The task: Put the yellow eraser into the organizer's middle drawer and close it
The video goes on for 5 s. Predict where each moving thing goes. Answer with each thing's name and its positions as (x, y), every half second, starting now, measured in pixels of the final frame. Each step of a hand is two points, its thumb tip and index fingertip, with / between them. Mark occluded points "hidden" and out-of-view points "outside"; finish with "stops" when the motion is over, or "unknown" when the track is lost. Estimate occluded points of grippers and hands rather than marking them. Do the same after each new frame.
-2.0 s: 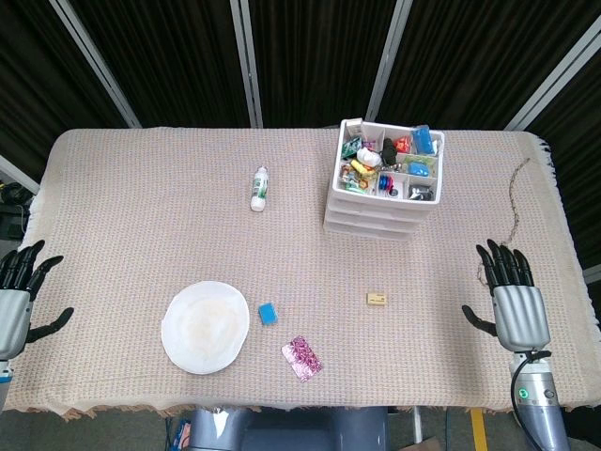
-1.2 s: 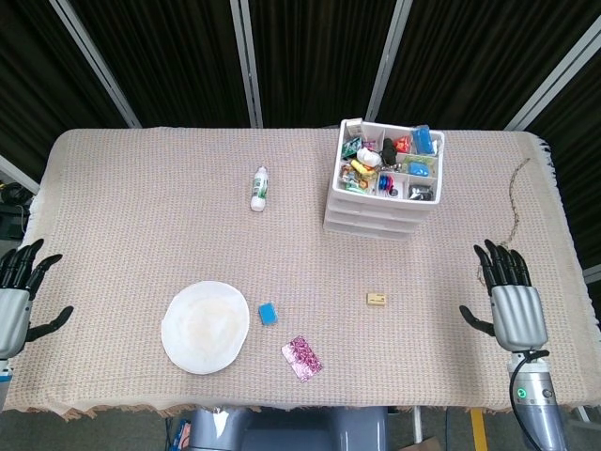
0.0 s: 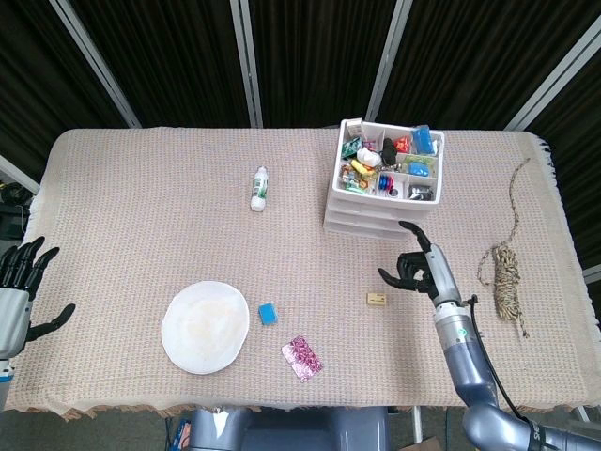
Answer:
clear plastic drawer: (378, 193) (378, 193) (378, 193) (378, 193) (378, 193) (378, 193) (378, 193) (376, 197) (375, 203) stops
right robot hand: (379, 270)/(400, 223) (338, 257)/(355, 224) (346, 244)/(366, 219) (352, 235)/(372, 214) (354, 227)/(370, 210) (352, 223)/(365, 210) (348, 223)/(362, 210) (344, 230)/(357, 216) (343, 239)/(355, 224) (341, 250)/(359, 228) (345, 262)/(365, 231)

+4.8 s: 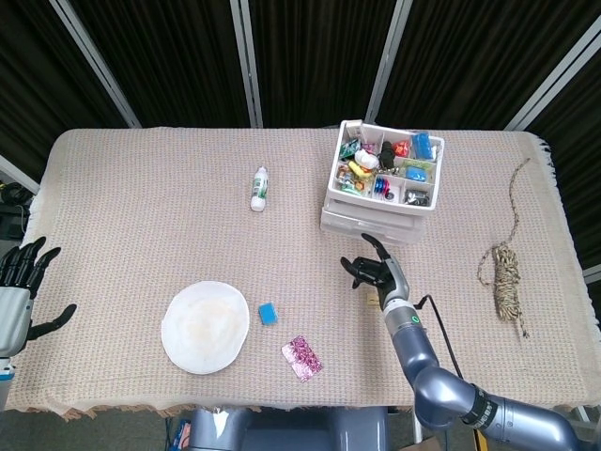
clear plastic drawer: (375, 205) (375, 205) (375, 205) (375, 205) (374, 207) (373, 213) (372, 222) (370, 230) stops
right robot hand: (342, 258)/(362, 235) (349, 268)/(370, 224) (372, 267)/(385, 221) (382, 258)/(393, 215) (383, 257)/(392, 222) (382, 263)/(390, 235) (380, 275)/(387, 247) (379, 281)/(386, 248) (381, 279)/(393, 228) (371, 318)/(376, 265) (368, 322)/(370, 278)

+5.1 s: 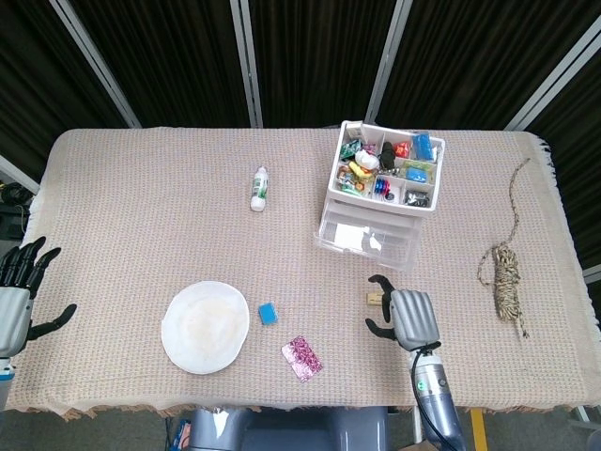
yellow eraser: (377, 299) (377, 299) (377, 299) (377, 299) (377, 299) (377, 299) (387, 298) (426, 296) (454, 277) (445, 258) (414, 239)
right robot hand: (367, 320)/(369, 279) (379, 318)/(381, 288) (377, 316)/(381, 290) (377, 311)/(381, 289) (376, 308)/(380, 290) (376, 306)/(380, 292) (387, 305)/(392, 293) (424, 303)/(432, 290) (452, 285)/(463, 272) (442, 266)/(454, 252) (411, 248)/(421, 233)

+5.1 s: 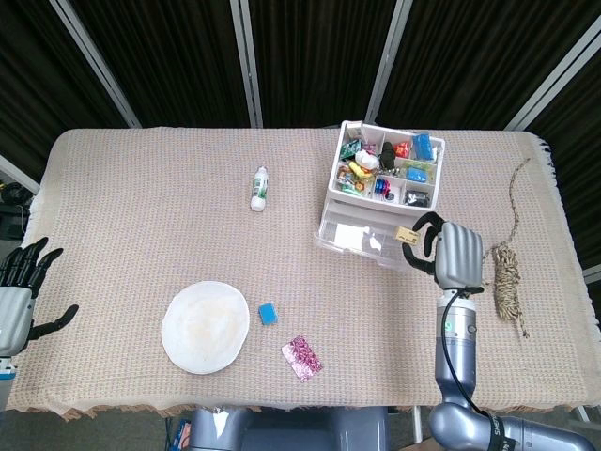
yellow eraser: (407, 236) (392, 253) (392, 254) (392, 254) (392, 254) (392, 254) (392, 254) (395, 244) (400, 232) (402, 224) hidden
clear plastic drawer: (369, 232) (369, 232) (369, 232) (369, 232) (369, 232) (369, 232) (369, 232) (372, 224) (375, 212) (376, 202) (377, 196)
right robot hand: (405, 244)/(414, 229) (393, 249)/(401, 225) (389, 254)/(395, 225) (400, 274)/(381, 242) (398, 290)/(370, 256) (390, 302)/(362, 269) (381, 305)/(353, 273) (383, 294)/(357, 262) (389, 282)/(366, 250) (393, 270)/(372, 238) (393, 260)/(374, 228)

